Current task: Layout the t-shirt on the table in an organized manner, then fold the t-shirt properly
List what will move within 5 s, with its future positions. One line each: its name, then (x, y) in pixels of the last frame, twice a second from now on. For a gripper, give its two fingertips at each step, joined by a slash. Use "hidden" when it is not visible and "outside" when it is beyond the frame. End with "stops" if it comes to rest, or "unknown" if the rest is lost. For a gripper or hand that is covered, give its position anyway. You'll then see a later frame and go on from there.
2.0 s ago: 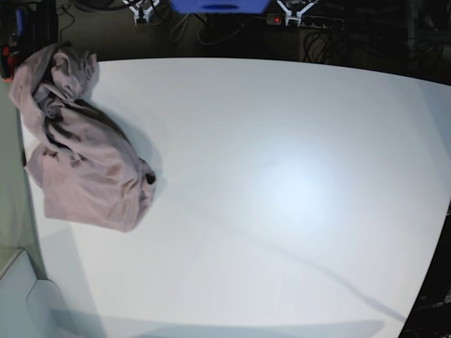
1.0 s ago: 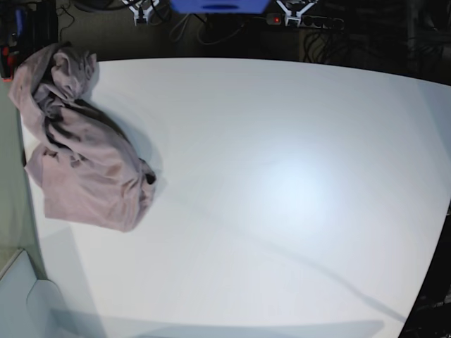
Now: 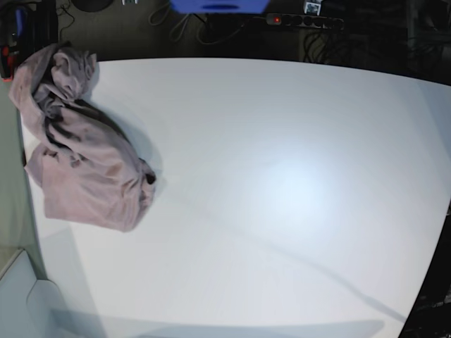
robot's left gripper: outside (309, 14)/(309, 14) (329, 37)/(329, 37) (369, 60)/(369, 60) (412, 113)/(395, 117) (438, 119)/(424, 126) (435, 113)/(421, 120) stops
robot's right gripper: outside outside (94, 37)/(93, 37) (78, 111)/(65, 111) (93, 154)/(67, 154) (105, 144)/(80, 146) (105, 136)/(89, 138) (86, 160)/(85, 160) (93, 157)/(80, 158) (117, 149)/(93, 154) (117, 152)/(103, 155)

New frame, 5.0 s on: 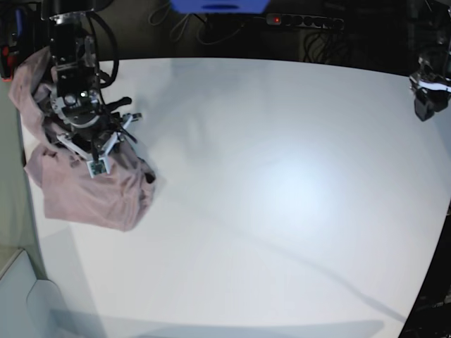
mauve t-shirt: (84, 150) (94, 161) (140, 197) (153, 186) (154, 187) (154, 187) (154, 187) (154, 187) (231, 159) (247, 144) (247, 144)
robot's left gripper: (434, 111)/(421, 118) (434, 111)/(421, 118) (434, 111)/(421, 118) (433, 119)/(419, 126) (395, 147)/(374, 153) (413, 138)/(393, 146) (418, 130)/(399, 139) (418, 126)/(398, 134) stops
robot's right gripper: (117, 152)/(103, 155) (108, 205)/(106, 205) (136, 298)/(135, 298) (179, 261)/(158, 263) (193, 181)/(166, 187) (209, 169)/(186, 174) (186, 181)/(163, 184) (178, 194)/(176, 194) (310, 123)/(309, 124) (315, 105)/(299, 124) (227, 187)/(208, 197)

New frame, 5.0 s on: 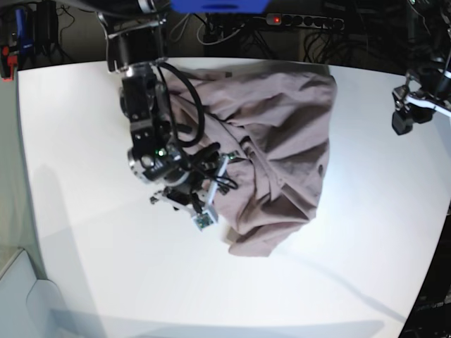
mauve t-shirt: (247, 144) (247, 144) (247, 145) (237, 154) (218, 171) (210, 175) stops
robot's left gripper: (417, 123)/(397, 131) (416, 120)/(397, 128) (417, 121)/(397, 129) (416, 120)/(397, 129) (416, 120)/(397, 128) (417, 121)/(397, 129) (418, 129)/(398, 137) (418, 134)/(399, 142) stops
robot's right gripper: (227, 187)/(208, 197) (202, 194)/(184, 200) (190, 194)/(189, 195) (162, 263)/(161, 263) (98, 324)/(98, 324) (105, 244)/(81, 244) (130, 157)/(99, 159) (166, 105)/(135, 109) (168, 90)/(139, 94) (161, 85)/(149, 87) (147, 111)/(146, 112)

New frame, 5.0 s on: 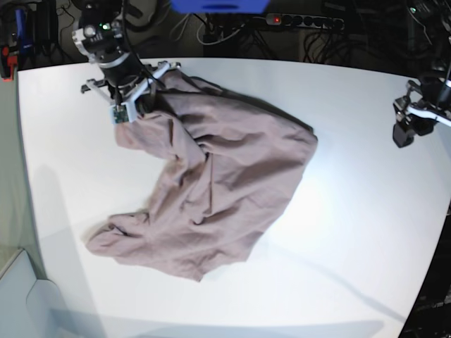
mauve t-shirt: (210, 175) (187, 172) (157, 173) (157, 173) (155, 173) (149, 176) (143, 178) (135, 182) (126, 188) (121, 191) (121, 191)
robot's left gripper: (418, 135)/(398, 144) (419, 134)/(399, 143) (418, 133)/(399, 142) (413, 137)/(395, 147) (415, 145)/(396, 154) (418, 142)/(400, 152) stops
robot's right gripper: (147, 111)/(146, 112) (36, 180)/(35, 180) (23, 187)/(22, 186) (57, 189)/(31, 178) (225, 134)/(195, 139) (232, 132)/(204, 134) (196, 151)/(195, 151) (94, 225)/(92, 225) (70, 202)/(61, 195) (127, 193)/(102, 185) (161, 174)/(138, 167)

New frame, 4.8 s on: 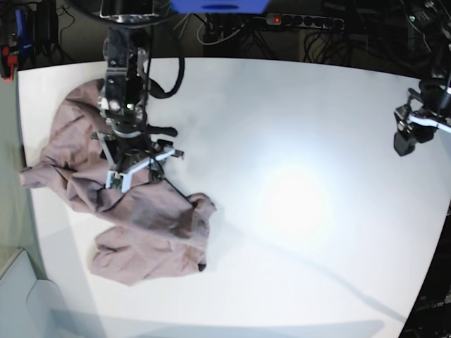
mauve t-shirt: (121, 191) (121, 191) (121, 191) (121, 191) (123, 193) (123, 191) (140, 179) (159, 168) (162, 166) stops
robot's left gripper: (418, 143)/(399, 153) (419, 143)/(400, 153) (418, 143)/(400, 153) (418, 143)/(400, 153) (418, 143)/(399, 153) (421, 144)/(402, 154) (421, 148)/(402, 157) (450, 137)/(432, 147) (446, 127)/(428, 138) (445, 125)/(427, 136) (410, 153)/(389, 160)
robot's right gripper: (156, 178)/(132, 171) (161, 175)/(138, 169) (172, 174)/(149, 168) (162, 169)/(150, 166) (135, 207)/(133, 206) (150, 224)/(148, 223) (228, 188)/(226, 188) (309, 151)/(307, 151) (330, 132)/(328, 133) (334, 128)/(319, 136) (262, 154)/(243, 161)

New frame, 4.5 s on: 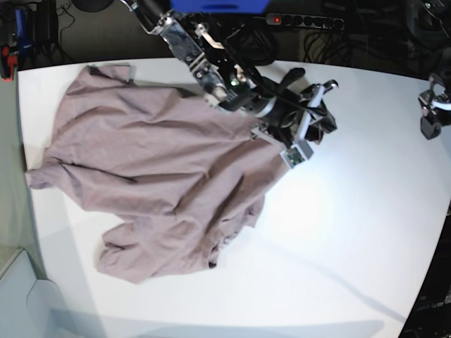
mauve t-shirt: (165, 164) (165, 164) (165, 164) (165, 164) (165, 164) (172, 166) (201, 175) (199, 174) (189, 173) (179, 175) (179, 175)
robot's left gripper: (445, 125)/(427, 136) (410, 153)/(389, 160) (319, 203)/(319, 203) (255, 227)/(255, 227) (247, 206)/(247, 206) (282, 211)/(282, 211) (349, 207)/(348, 207) (363, 218)/(363, 218) (342, 199)/(341, 199) (325, 200)/(325, 200) (297, 163)/(296, 163)
robot's right gripper: (334, 128)/(319, 136) (262, 154)/(243, 161) (155, 144)/(143, 145) (116, 135)/(109, 134) (111, 137)/(103, 137) (90, 141)/(83, 140) (89, 151)/(82, 150) (109, 137)/(102, 136) (75, 153)/(69, 152) (50, 197)/(43, 196) (74, 162)/(67, 161)

